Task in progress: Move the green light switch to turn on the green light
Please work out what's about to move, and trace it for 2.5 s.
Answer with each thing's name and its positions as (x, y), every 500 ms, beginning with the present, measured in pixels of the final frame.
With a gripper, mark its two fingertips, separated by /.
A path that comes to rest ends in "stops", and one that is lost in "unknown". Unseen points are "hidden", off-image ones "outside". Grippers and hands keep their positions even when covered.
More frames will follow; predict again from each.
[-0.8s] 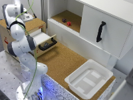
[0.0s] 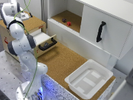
gripper: (19, 23)/(14, 25) (17, 25)/(16, 25) (18, 27)/(18, 27) (18, 25)/(18, 25) (18, 21)/(18, 21) (22, 19)/(14, 21)

